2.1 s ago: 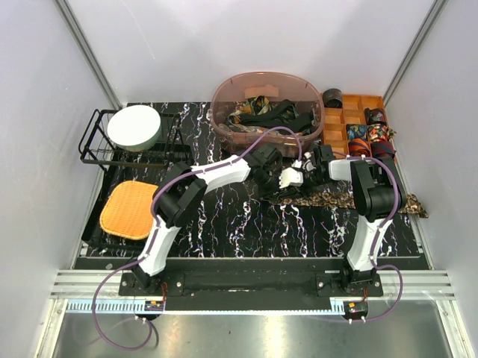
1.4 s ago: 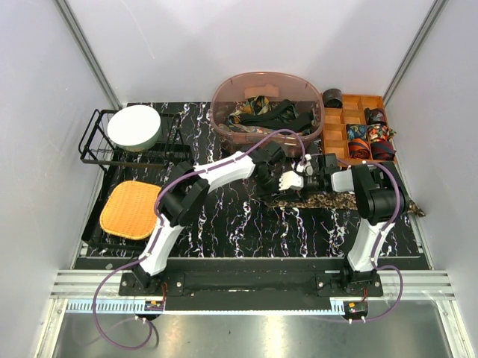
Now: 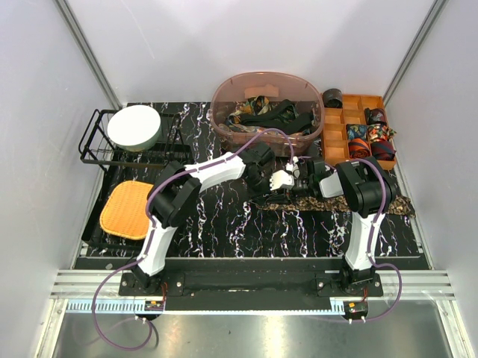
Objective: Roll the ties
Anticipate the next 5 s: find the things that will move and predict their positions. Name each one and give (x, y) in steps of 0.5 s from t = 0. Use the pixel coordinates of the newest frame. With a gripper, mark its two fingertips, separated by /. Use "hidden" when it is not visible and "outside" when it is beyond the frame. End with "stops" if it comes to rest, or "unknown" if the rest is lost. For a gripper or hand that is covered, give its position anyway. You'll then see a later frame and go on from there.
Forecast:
left gripper: (264, 204)/(264, 199) (260, 207)/(263, 198) (257, 210)/(262, 197) (256, 211)/(261, 195) (256, 213)/(260, 194) (256, 214)/(258, 192) (256, 215)/(258, 194) (257, 216)/(258, 196) (257, 217)/(259, 198) (262, 218)/(263, 202) (267, 218)/(267, 207)
right gripper: (275, 201)/(273, 197) (273, 201)/(271, 198) (270, 202)/(269, 199) (270, 202)/(268, 199) (270, 202)/(268, 199) (270, 201)/(268, 199) (270, 201)/(268, 199) (270, 201)/(268, 199) (270, 202)/(268, 200) (270, 206)/(269, 203) (272, 208)/(270, 206)

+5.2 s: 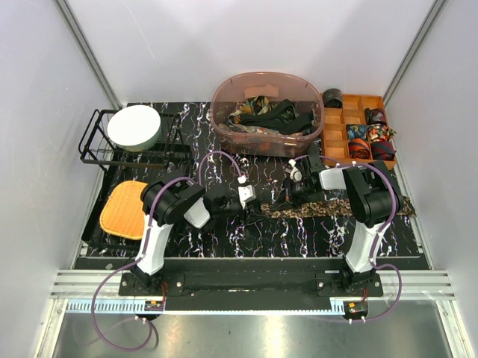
left gripper: (269, 218)/(269, 210) (269, 217)/(269, 211) (269, 216)/(269, 210) (269, 213)/(270, 208) (271, 210)/(272, 205) (270, 209)/(271, 203) (268, 208)/(268, 203) (264, 207)/(265, 202) stops
right gripper: (273, 210)/(271, 207) (273, 210)/(271, 207) (273, 209)/(272, 207) (277, 207)/(275, 204) (287, 202)/(284, 196) (287, 202)/(284, 197) (282, 205)/(280, 203) (280, 206)/(278, 204) (285, 202)/(282, 197) (283, 201)/(280, 196) (278, 202)/(276, 198)

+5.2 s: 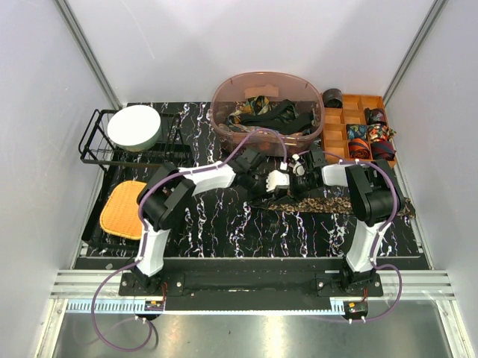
left gripper: (264, 207)/(265, 201) (268, 210)/(269, 201) (272, 213)/(273, 201) (272, 209)/(273, 202) (272, 207)/(273, 202) (272, 207)/(273, 201) (272, 207)/(273, 201) (272, 210)/(274, 199) (274, 208)/(275, 200) (274, 207)/(274, 201) (270, 206)/(271, 201)
right gripper: (276, 203)/(274, 199) (275, 204)/(273, 201) (274, 204)/(273, 202) (282, 202)/(279, 199) (287, 199)/(284, 195) (289, 197)/(285, 192) (286, 198)/(284, 194) (285, 201)/(283, 199) (285, 201)/(284, 198) (291, 199)/(287, 196) (291, 200)/(288, 197)

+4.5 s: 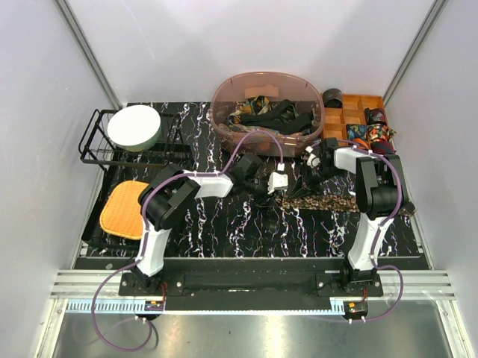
right gripper: (291, 198)/(288, 195) (291, 200)/(288, 197) (288, 198)/(285, 193) (282, 199)/(280, 195) stops

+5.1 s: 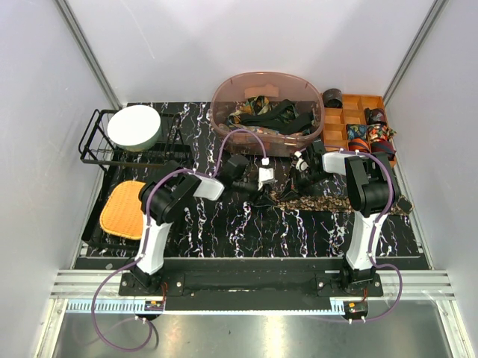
left gripper: (275, 205)/(276, 198) (272, 204)/(273, 199) (272, 205)/(273, 200) (272, 205)/(273, 200) (271, 206)/(273, 200) (273, 213)/(277, 197) (279, 213)/(281, 197) (285, 208)/(285, 201) (279, 207)/(279, 201) (275, 205)/(276, 200) (273, 205)/(273, 200)
right gripper: (280, 201)/(279, 198) (280, 201)/(279, 198) (289, 194)/(286, 190) (293, 192)/(289, 187) (287, 197)/(284, 193) (286, 202)/(285, 200) (288, 204)/(286, 201) (288, 204)/(287, 202) (290, 201)/(287, 198) (294, 190)/(290, 185) (289, 194)/(285, 190)

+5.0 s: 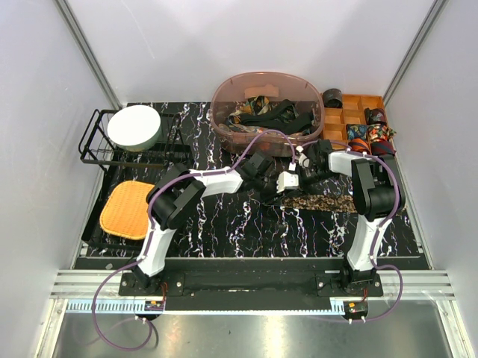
brown floral tie: (337, 203) (337, 203) (336, 203) (336, 203) (335, 201) (333, 201) (332, 201) (329, 202) stops
right gripper: (288, 195)/(285, 190) (288, 199)/(285, 196) (286, 201)/(285, 199) (288, 201)/(286, 198) (291, 196)/(288, 191) (290, 192)/(287, 187) (287, 192)/(284, 187) (283, 194)/(281, 189) (281, 198)/(279, 194) (280, 203)/(279, 200) (282, 203)/(281, 201)

